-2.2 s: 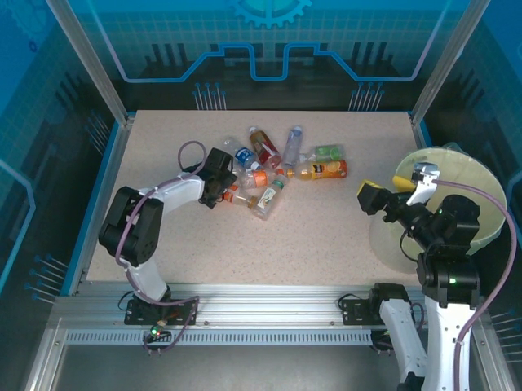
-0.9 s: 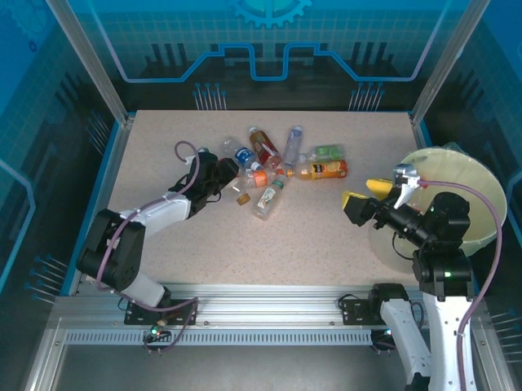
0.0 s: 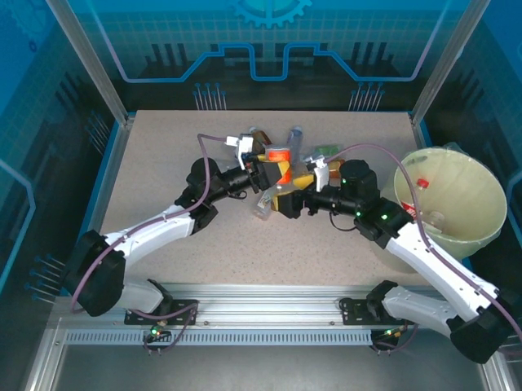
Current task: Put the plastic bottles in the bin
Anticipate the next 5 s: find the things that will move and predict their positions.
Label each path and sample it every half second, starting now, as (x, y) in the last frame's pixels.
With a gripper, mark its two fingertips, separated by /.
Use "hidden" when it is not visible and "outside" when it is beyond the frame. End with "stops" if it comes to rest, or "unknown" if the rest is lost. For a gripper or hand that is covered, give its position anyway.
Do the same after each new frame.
orange-label bottle with gold cap: (280, 173) (281, 173) (284, 173) (302, 169) (339, 173) (383, 185) (418, 194) hidden hidden hidden hidden
robot's left gripper: (281, 158)/(287, 163) (284, 155)/(288, 159) (284, 156)/(290, 160) (268, 150)/(283, 155) (228, 161)/(249, 151) (229, 170)/(250, 158) (226, 180)/(249, 168) (235, 190)/(258, 178) (236, 193)/(259, 182) (243, 196)/(267, 190) (252, 203)/(278, 208)
robot's right gripper: (275, 197)/(294, 183) (267, 187)/(280, 177) (273, 185)/(285, 178) (288, 184)/(302, 177) (351, 166)/(370, 163) (413, 178)/(434, 183) (416, 193)/(436, 200) (406, 193)/(433, 203) (404, 190)/(436, 202) (412, 186)/(450, 203) (408, 183)/(445, 198)

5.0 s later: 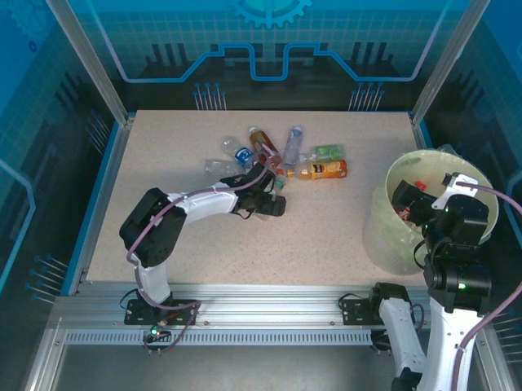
clear bottle with green neck band: (269, 198) hidden (294, 174) (309, 159) (316, 160) (320, 158) (327, 155) (333, 153) (377, 165) (416, 178) hidden
robot's left gripper: (252, 203)/(278, 208) (258, 210)/(271, 215) (281, 193)/(293, 198) (299, 180)/(308, 190) (302, 178)/(312, 190) (302, 175)/(312, 188) (296, 169)/(316, 192) (293, 165)/(315, 186) (256, 152)/(286, 161) (253, 153)/(283, 160) (244, 156)/(274, 160)
robot's right gripper: (408, 183)/(446, 198) (387, 180)/(421, 188) (366, 175)/(393, 177) (331, 171)/(351, 169) (304, 163)/(326, 166) (303, 158)/(317, 161) (309, 161)/(322, 162) (320, 157)/(336, 157) (364, 159)/(385, 158) (422, 180)/(447, 184) (444, 202)/(469, 210)

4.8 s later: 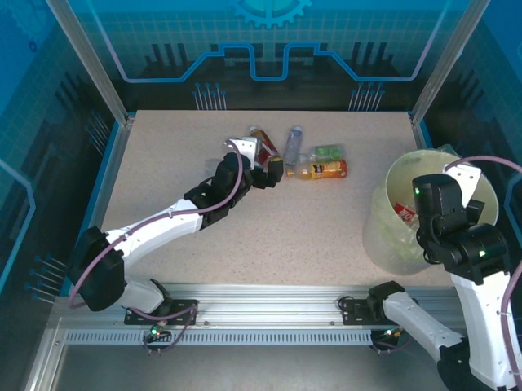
clear unlabelled bottle: (225, 169) (225, 169) (225, 169) hidden hidden hidden (225, 169) (225, 169) (218, 158) (234, 161) (256, 169)
robot's left gripper: (247, 155)/(277, 160) (243, 157)/(272, 160) (241, 159)/(270, 160) (225, 163)/(253, 156) (208, 178)/(230, 162) (205, 185)/(219, 162) (213, 180)/(222, 158) (214, 173)/(219, 160) (204, 154)/(211, 143) (222, 147)/(230, 144) (261, 160)/(265, 163)
robot's right gripper: (441, 194)/(467, 201) (432, 209)/(461, 218) (429, 209)/(467, 223) (415, 190)/(454, 207) (371, 177)/(402, 182) (328, 184)/(355, 177) (306, 187)/(337, 173) (303, 189)/(335, 173) (299, 186)/(330, 170) (265, 188)/(290, 169) (247, 187)/(269, 169)

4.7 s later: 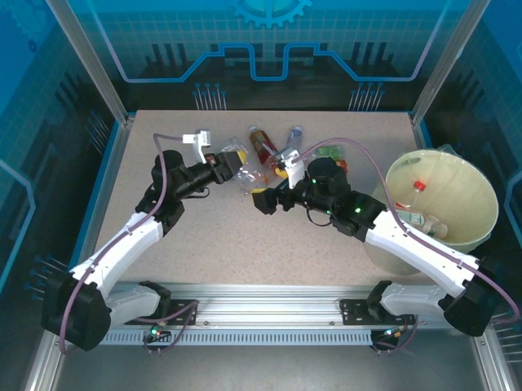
clear unlabelled bottle: (247, 168) (262, 169) (277, 170) (302, 170) (366, 166) (430, 161) hidden hidden hidden hidden (453, 222)
robot's left gripper: (237, 154)/(244, 153) (265, 162)/(269, 166) (263, 159)/(271, 166) (249, 152)/(263, 158) (241, 156)/(259, 159) (234, 161)/(255, 161) (235, 169)/(256, 168) (231, 170)/(254, 166) (227, 169)/(248, 163) (218, 183)/(236, 170) (212, 184)/(229, 169)
robot's right gripper: (253, 191)/(276, 172) (246, 186)/(265, 170) (252, 184)/(267, 172) (283, 173)/(301, 164) (350, 154)/(373, 150) (415, 159)/(440, 163) (455, 188)/(477, 198) (466, 192)/(493, 210) (456, 187)/(490, 211) (407, 161)/(443, 176) (310, 157)/(339, 152)

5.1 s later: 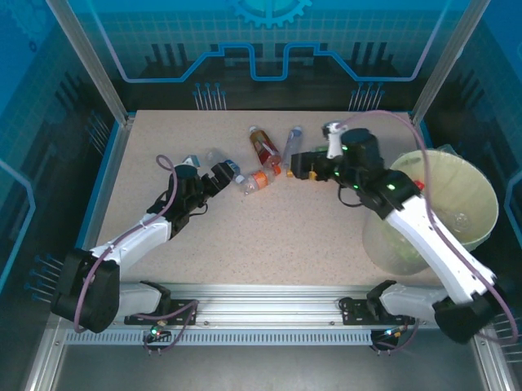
orange juice bottle with yellow cap: (320, 170) (319, 170) (319, 169) (319, 170) (323, 178) (318, 175) (319, 165) (330, 152) (394, 144) (409, 172) (402, 204)
robot's left gripper: (211, 185)/(229, 170) (207, 192)/(226, 176) (205, 196)/(224, 179) (203, 197)/(222, 179) (203, 198)/(223, 181) (212, 194)/(230, 177) (237, 186)/(253, 174) (255, 177)/(269, 174) stops
robot's right gripper: (296, 158)/(325, 154) (271, 165)/(297, 176) (308, 163)/(323, 186) (317, 161)/(326, 184) (315, 165)/(324, 183) (313, 178)/(324, 189) (296, 167)/(311, 169) (312, 157)/(328, 154) (391, 143)/(410, 145) (413, 163)/(432, 168) (401, 164)/(436, 177)

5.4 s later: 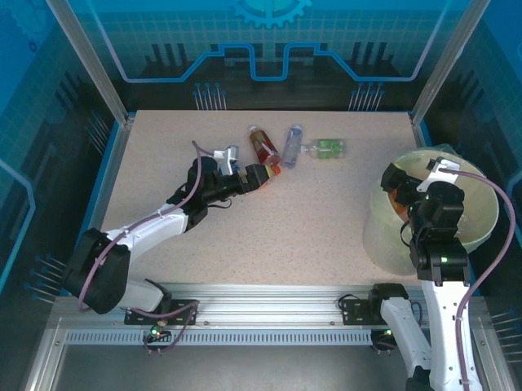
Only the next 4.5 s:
blue-label water bottle: (225, 165) (225, 165) (225, 165) (225, 165) (225, 165) (236, 168) (247, 170) (258, 173) (270, 180) (270, 180)
robot's left gripper: (255, 178)/(270, 172) (233, 183)/(253, 171) (199, 181)/(219, 162) (203, 166)/(223, 148) (206, 168)/(219, 154) (209, 171)/(218, 160) (223, 146)/(231, 137) (261, 144)/(264, 143) (274, 150)/(276, 150) (274, 150)/(276, 150)
robot's right gripper: (397, 165)/(431, 178) (354, 170)/(385, 166) (316, 180)/(345, 164) (312, 184)/(342, 167) (315, 186)/(346, 170) (309, 188)/(339, 172) (287, 185)/(313, 171) (268, 177)/(290, 167) (257, 183)/(274, 176) (259, 182)/(270, 177)

